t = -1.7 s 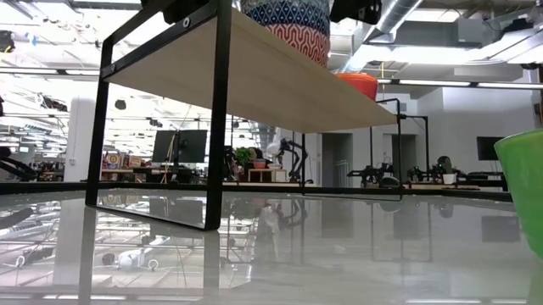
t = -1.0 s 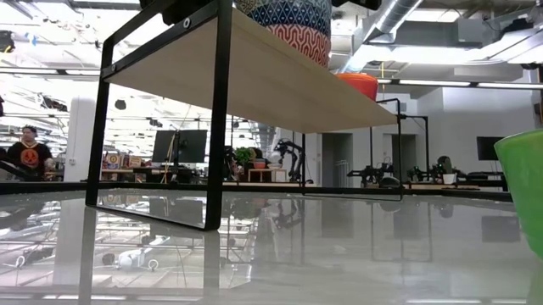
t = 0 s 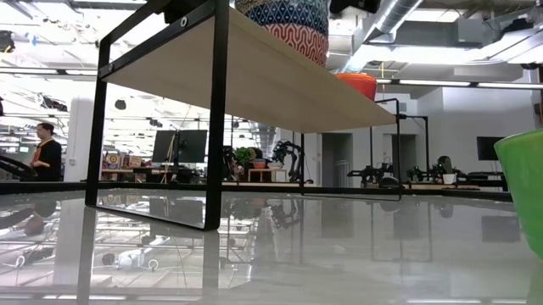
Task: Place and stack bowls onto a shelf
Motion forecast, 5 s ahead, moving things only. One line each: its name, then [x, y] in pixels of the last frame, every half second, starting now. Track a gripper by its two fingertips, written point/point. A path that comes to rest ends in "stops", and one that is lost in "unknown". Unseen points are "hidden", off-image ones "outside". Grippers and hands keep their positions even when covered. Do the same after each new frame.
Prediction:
robot's left gripper: [231, 17]/[231, 17] [231, 18]/[231, 18] [231, 18]/[231, 18] [236, 12]/[236, 12] [242, 1]/[242, 1] [242, 5]/[242, 5] [242, 10]/[242, 10] [242, 10]/[242, 10] outside outside outside
robot's right gripper: [334, 12]/[334, 12] [334, 8]/[334, 8] [328, 5]/[328, 6] [324, 16]/[324, 16] [324, 14]/[324, 15] outside/[325, 0] outside [317, 11]/[317, 11] [317, 10]/[317, 11] [320, 20]/[320, 20] [319, 21]/[319, 21]

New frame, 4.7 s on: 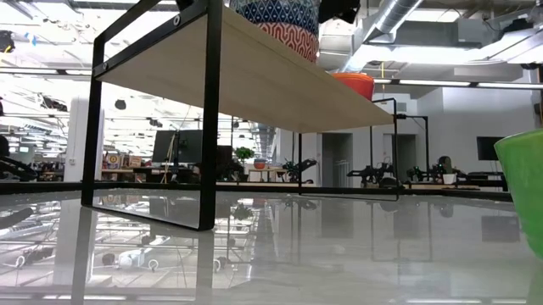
robot's left gripper: outside outside outside outside outside outside outside [152, 4]/outside [151, 4]/outside [147, 11]/outside [147, 11]/outside
robot's right gripper: [320, 20]/[320, 20] [318, 23]/[318, 23] [318, 24]/[318, 24] [317, 23]/[317, 23] [318, 25]/[318, 27] [369, 24]/[370, 27] outside/[535, 51] outside outside outside outside

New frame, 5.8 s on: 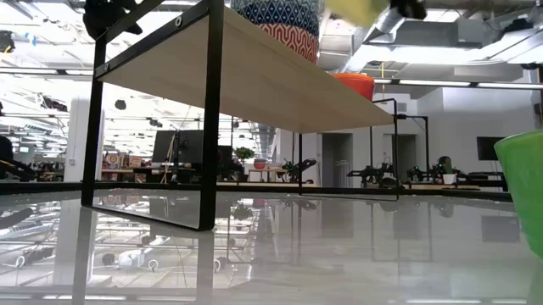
yellow plastic bowl: [357, 3] [345, 63] [349, 73] [350, 75] [350, 85] stops
green plastic bowl: [533, 191] [533, 191] [533, 191] [533, 191] [533, 191] [533, 191] [533, 191] [534, 170] [509, 68] [386, 9] [371, 39]
robot's left gripper: [145, 22]/[142, 2] [145, 22]/[142, 2] [146, 24]/[144, 4] [146, 23]/[143, 4] [145, 23]/[143, 4] [140, 24]/[136, 3] [134, 24]/[130, 1] [128, 28]/[124, 5] [127, 30]/[122, 9] [132, 34]/[130, 15] [132, 35]/[131, 16]
robot's right gripper: [367, 20]/[367, 20] [353, 79]/[353, 80] [356, 82]/[357, 84] [353, 76]/[356, 82] [368, 20]/[374, 37] [478, 9]/[481, 38] outside outside outside [389, 16]/[389, 17] [351, 60]/[351, 61]

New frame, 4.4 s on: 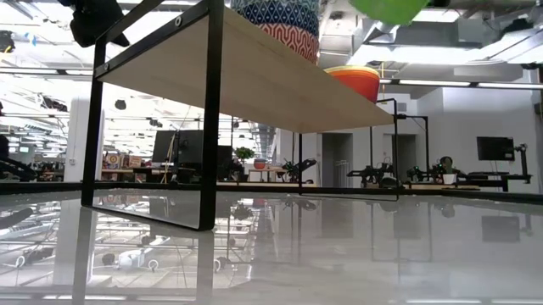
green plastic bowl: [389, 3] [374, 33] [360, 63] [351, 80] stops
robot's left gripper: [132, 34]/[130, 15] [132, 35]/[131, 16] [132, 36]/[132, 17] [133, 35]/[133, 16] outside outside outside outside outside [97, 3]/outside [125, 48]/[111, 24]
robot's right gripper: [398, 10]/[398, 10] [358, 56]/[358, 57] [353, 77]/[354, 78] [354, 70]/[354, 75] outside outside outside outside outside outside outside/[450, 15]

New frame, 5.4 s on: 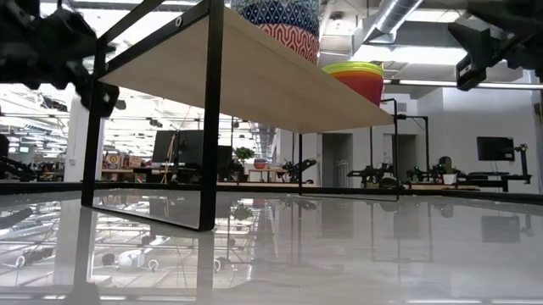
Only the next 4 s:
robot's left gripper: [138, 64]/[121, 42] [145, 74]/[131, 58] stops
robot's right gripper: [465, 9]/[447, 27] [451, 52]/[437, 67] [446, 63]/[433, 77] stops

